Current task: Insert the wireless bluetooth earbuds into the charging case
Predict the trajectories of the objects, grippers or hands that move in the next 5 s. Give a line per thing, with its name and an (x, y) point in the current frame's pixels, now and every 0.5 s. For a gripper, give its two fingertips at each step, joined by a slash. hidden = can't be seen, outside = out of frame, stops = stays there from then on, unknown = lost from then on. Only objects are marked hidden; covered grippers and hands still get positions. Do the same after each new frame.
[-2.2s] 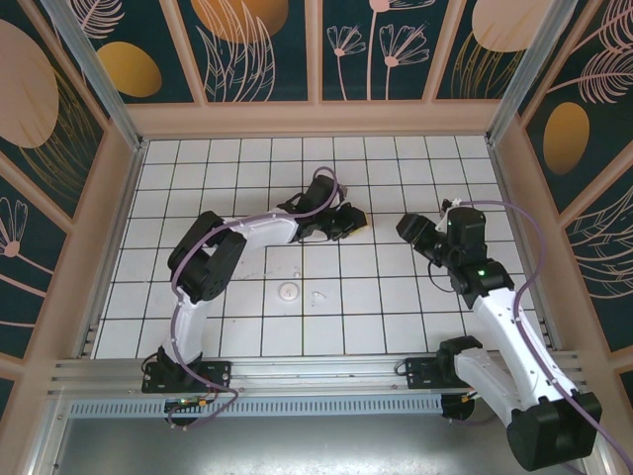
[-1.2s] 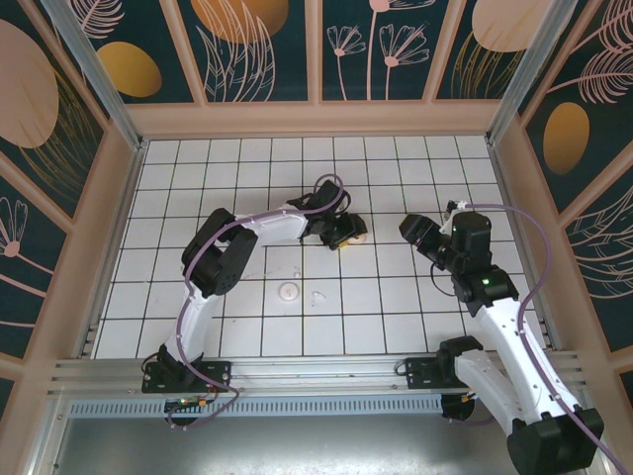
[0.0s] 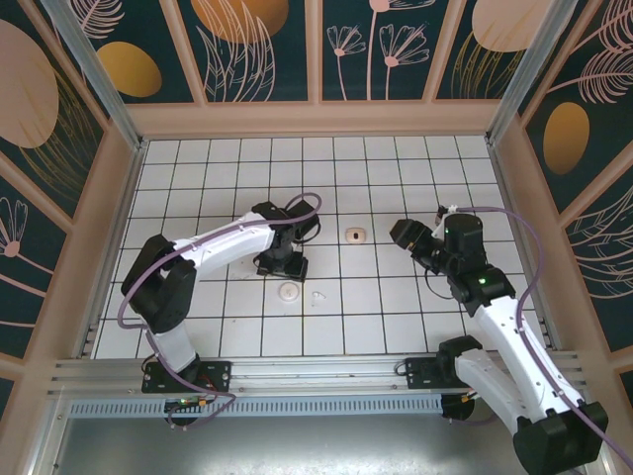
white round charging case: (289, 291) (289, 291) (289, 291) (289, 291) (303, 272) (316, 253) (321, 254) (323, 252) (331, 243) (342, 235) (343, 242)
robot's left gripper: (273, 275)/(296, 279) (272, 290)/(296, 295) (275, 293)/(297, 299) (281, 293)/(295, 296) (295, 266)/(308, 271) (312, 247)/(320, 260) (317, 246)/(324, 261) (319, 243)/(325, 258) (322, 238)/(331, 258) (326, 238)/(335, 265) (336, 241)/(339, 267)
robot's right gripper: (393, 228)/(408, 240) (389, 230)/(404, 243) (389, 230)/(404, 242) (390, 231)/(403, 242) (381, 233)/(392, 241) (347, 238)/(355, 239) (327, 250)/(337, 249) (318, 250)/(327, 249) (323, 247)/(327, 246) (351, 239)/(354, 235) (350, 252)/(352, 247)

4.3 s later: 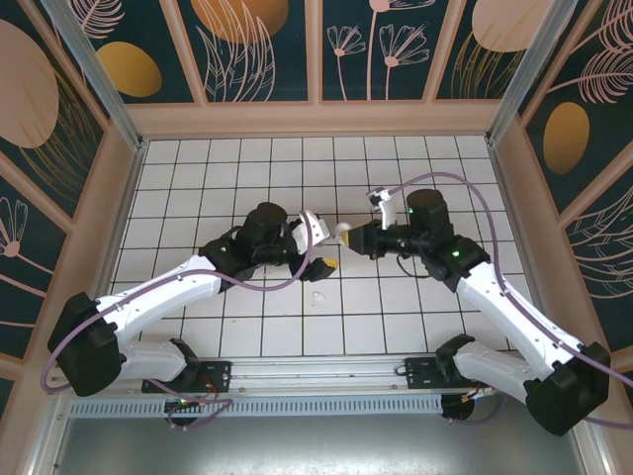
white round charging case: (342, 232) (343, 239) (343, 247) (343, 254) (347, 253) (350, 253) (348, 253) (350, 251) (350, 249) (328, 244) (285, 235)
robot's left gripper: (326, 236)/(336, 262) (335, 236)/(340, 263) (338, 248)/(338, 269) (341, 253)/(341, 267) (343, 253)/(343, 259) (348, 253)/(348, 260) (348, 252)/(348, 261) (348, 253)/(348, 259) (348, 252)/(348, 258) (326, 242)/(327, 247) (285, 238)/(287, 240)
robot's right gripper: (343, 235)/(347, 233) (350, 248)/(351, 243) (351, 256)/(352, 250) (347, 262)/(347, 255) (353, 265)/(353, 249) (355, 256)/(355, 251) (355, 256)/(355, 252) (356, 254)/(357, 241) (363, 240)/(366, 226) (368, 229)/(375, 216) (349, 248)/(358, 239)

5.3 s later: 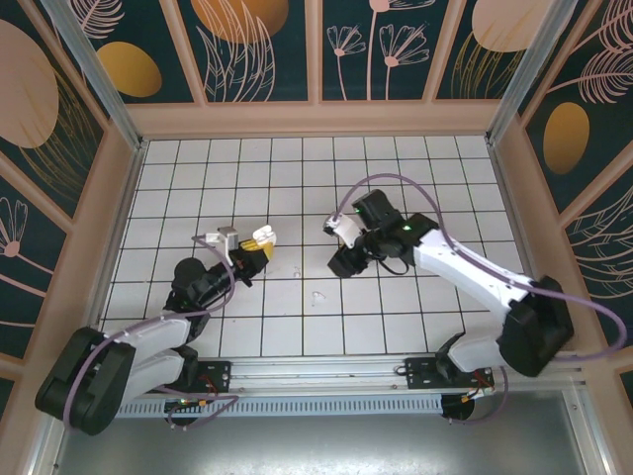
white round charging case: (264, 237) (260, 237) (255, 237) (252, 237) (252, 237) (256, 236) (273, 232) (283, 221) (261, 218) (256, 220) (256, 221)
white earbud: (318, 296) hidden hidden hidden hidden hidden (313, 269) (307, 264) hidden hidden hidden
robot's left gripper: (267, 242)/(270, 244) (255, 241)/(258, 243) (255, 242)/(258, 244) (255, 243)/(258, 245) (255, 243)/(258, 245) (256, 243)/(259, 245) (274, 237)/(277, 240) (283, 226)/(286, 229) (261, 223)/(264, 224) (259, 226)/(262, 227) (258, 228)/(262, 229)
robot's right gripper: (331, 266)/(338, 256) (311, 285)/(318, 277) (311, 295)/(319, 287) (313, 298)/(321, 289) (315, 297)/(320, 291) (316, 296)/(320, 291) (317, 264)/(322, 261) (318, 241)/(327, 237) (303, 266)/(313, 261) (304, 266)/(312, 262) (313, 271)/(317, 269)

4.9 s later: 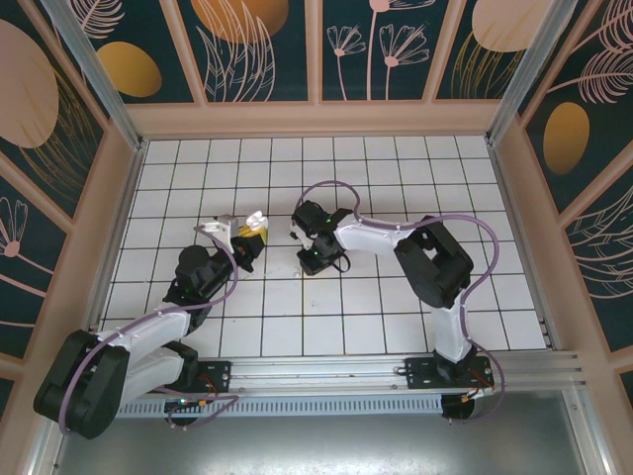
white round charging case: (256, 221) (257, 222) (257, 222) (257, 223) (258, 222) (258, 222) (259, 223) (259, 224) (263, 226) (289, 238) (312, 233)
robot's left gripper: (259, 228)/(262, 229) (259, 228)/(262, 230) (259, 229)/(262, 230) (259, 229)/(263, 231) (259, 230)/(263, 231) (260, 229)/(264, 231) (261, 230)/(264, 231) (261, 230)/(264, 231) (263, 232)/(267, 233) (287, 244)/(290, 246) (313, 239)/(315, 242)
robot's right gripper: (310, 269)/(314, 266) (338, 290)/(340, 285) (363, 303)/(363, 298) (350, 289)/(354, 275) (344, 278)/(358, 281) (366, 294)/(378, 300) (362, 293)/(373, 299) (361, 296)/(368, 301) (362, 293)/(367, 296) (357, 260)/(362, 262) (334, 226)/(339, 226)

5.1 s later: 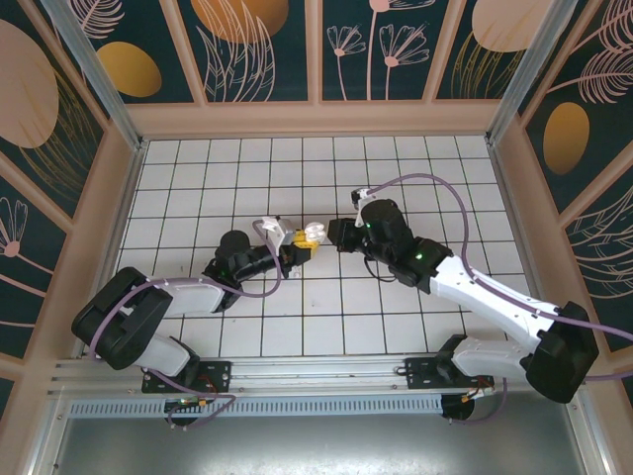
white round charging case: (315, 233) (315, 231) (315, 230) (315, 229) (300, 223) (281, 216) (264, 211) (251, 212) (239, 212) stops
white earbud: hidden hidden hidden hidden hidden hidden (266, 213) (253, 214) (241, 214) stops
robot's left gripper: (314, 238)/(316, 242) (315, 236)/(317, 240) (314, 235)/(317, 239) (314, 235)/(317, 239) (314, 233)/(316, 236) (309, 228)/(312, 232) (261, 215)/(264, 216) (237, 215)/(241, 215) stops
robot's right gripper: (331, 225)/(336, 225) (322, 224)/(327, 224) (320, 226)/(325, 226) (316, 230)/(323, 229) (310, 228)/(324, 224) (320, 214)/(336, 213) (306, 230)/(320, 232) (277, 256)/(289, 255) (279, 270)/(290, 268) (289, 273)/(301, 270) (292, 270)/(306, 266)

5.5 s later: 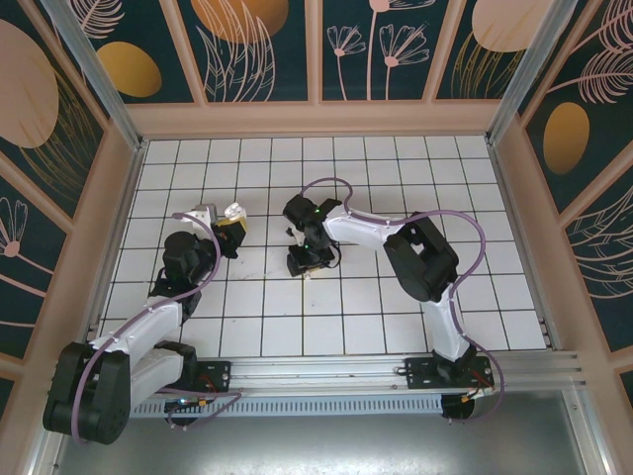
white earbud: (307, 275) (315, 282) (315, 284) (315, 284) (319, 286) (315, 284) (315, 284) (315, 285) (315, 287) (315, 287) hidden
robot's right gripper: (298, 274)/(311, 270) (306, 281)/(319, 277) (303, 269)/(319, 266) (308, 278)/(323, 274) (311, 289)/(325, 287) (305, 267)/(319, 262) (310, 280)/(323, 275) (313, 288)/(324, 283) (311, 280)/(324, 274) (319, 277)/(316, 259) (320, 287)/(311, 275)

